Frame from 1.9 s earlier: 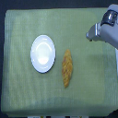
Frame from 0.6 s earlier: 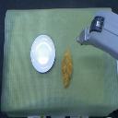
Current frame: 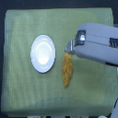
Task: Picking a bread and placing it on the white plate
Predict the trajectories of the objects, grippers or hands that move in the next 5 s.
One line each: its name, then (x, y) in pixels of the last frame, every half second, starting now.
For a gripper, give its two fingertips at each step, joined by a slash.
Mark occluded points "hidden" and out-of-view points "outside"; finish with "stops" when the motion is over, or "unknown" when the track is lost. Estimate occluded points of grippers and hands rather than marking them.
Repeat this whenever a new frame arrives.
golden bread loaf: (67, 68) (67, 68) (67, 68) (69, 68) (69, 68) (68, 68) (68, 68) (68, 67) (69, 64) (65, 57) (54, 53)
robot gripper: (69, 53)/(83, 55) (62, 60)/(77, 61) (60, 61)/(74, 62) (61, 63)/(75, 63) (61, 62)/(75, 62) (62, 62)/(74, 62) (63, 62)/(73, 62) (64, 61)/(72, 62) (65, 58)/(72, 58) (61, 50)/(69, 51) (50, 45)/(58, 46)

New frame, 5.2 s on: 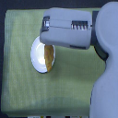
golden bread loaf: (49, 51) (39, 52) (36, 54) (38, 54) (45, 49) stops
robot gripper: (45, 43)/(53, 44) (35, 44)/(43, 44) (32, 46)/(41, 46) (32, 47)/(42, 47) (29, 47)/(43, 48) (28, 48)/(43, 48) (28, 43)/(44, 43) (44, 38)/(60, 39) (61, 34)/(76, 35) (75, 34)/(91, 35) (88, 40)/(103, 41)

